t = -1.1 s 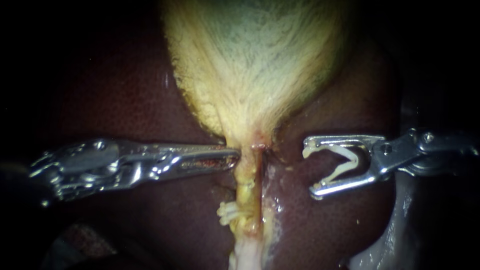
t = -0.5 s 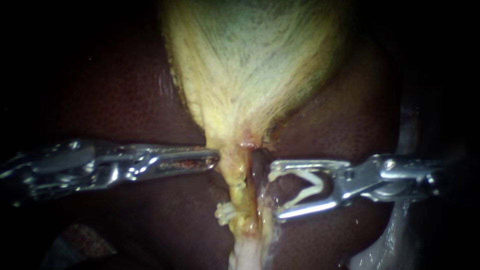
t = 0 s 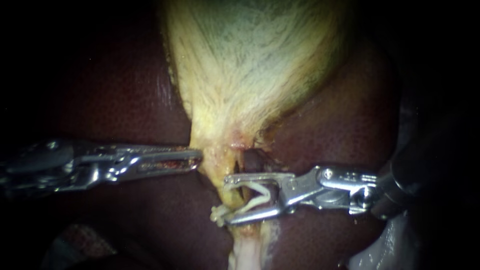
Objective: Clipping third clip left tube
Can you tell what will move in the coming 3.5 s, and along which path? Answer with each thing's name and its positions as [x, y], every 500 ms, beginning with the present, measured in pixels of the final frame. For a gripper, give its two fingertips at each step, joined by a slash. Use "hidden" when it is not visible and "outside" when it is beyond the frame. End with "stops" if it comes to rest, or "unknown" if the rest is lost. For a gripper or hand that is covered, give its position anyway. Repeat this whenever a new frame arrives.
white surgical clip: [247, 199] [249, 195] [231, 203] [220, 203] [222, 199] [222, 197] [223, 193] [223, 190]
yellowish duct tube: [227, 189] [226, 191] [219, 192] [215, 192] [217, 191] [218, 190] [223, 189] [227, 189]
left gripper: [203, 154]/[200, 164] [204, 159]/[201, 169] [210, 159]/[206, 169] [214, 158]/[209, 169] stops
right gripper: [224, 180]/[225, 222] [227, 177]/[232, 215] [212, 185]/[211, 226] [200, 186]/[201, 227] [202, 181]/[203, 223] [202, 179]/[202, 220] [201, 176]/[202, 216] [201, 173]/[201, 211]

